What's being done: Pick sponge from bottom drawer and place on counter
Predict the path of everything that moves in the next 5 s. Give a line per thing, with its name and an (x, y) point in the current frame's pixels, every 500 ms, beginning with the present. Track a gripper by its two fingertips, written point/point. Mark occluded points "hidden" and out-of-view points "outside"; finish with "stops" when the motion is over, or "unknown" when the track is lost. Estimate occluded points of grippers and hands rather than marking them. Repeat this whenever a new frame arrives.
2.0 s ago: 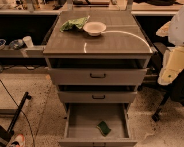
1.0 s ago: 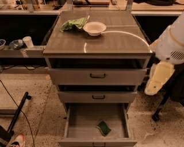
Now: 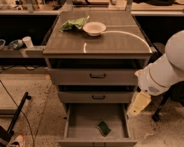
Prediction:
robot gripper: (136, 73)/(130, 115) (132, 86)/(122, 122) (131, 87)/(118, 119) (125, 94)/(115, 127) (118, 106)/(108, 134) (116, 106)/(107, 132) (115, 106)/(105, 130) (114, 105)/(106, 128) (113, 105)/(107, 128) (113, 106)/(108, 128) (113, 107)/(110, 130)

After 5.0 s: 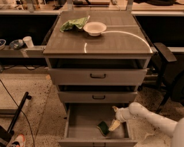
green and yellow sponge: (104, 128) (104, 128) (104, 128) (104, 128) (104, 128) (104, 128) (104, 128) (103, 128) (103, 124) (109, 113) (111, 109)
robot gripper: (113, 107)/(110, 130) (112, 111)/(112, 130) (112, 114)/(113, 132) (111, 116)/(113, 134) (110, 118)/(112, 135) (109, 120)/(111, 136) (108, 123)/(109, 134) (109, 126)/(109, 133) (109, 123)/(109, 129) (115, 112)/(115, 117) (116, 108)/(115, 113)

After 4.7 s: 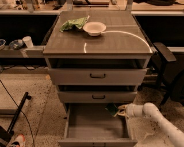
green and yellow sponge: (112, 110) (110, 109) (109, 109) (113, 104) (118, 99) (120, 92) (118, 81) (116, 63) (118, 57) (121, 47) (125, 43)
robot gripper: (118, 108)/(118, 113) (115, 107)/(114, 112) (114, 107)/(113, 112) (117, 103)/(117, 108) (124, 99)/(123, 104) (128, 94)/(128, 99) (126, 83)/(126, 89) (123, 64)/(124, 71) (125, 57)/(125, 64) (127, 47)/(127, 53) (131, 41)/(130, 49)

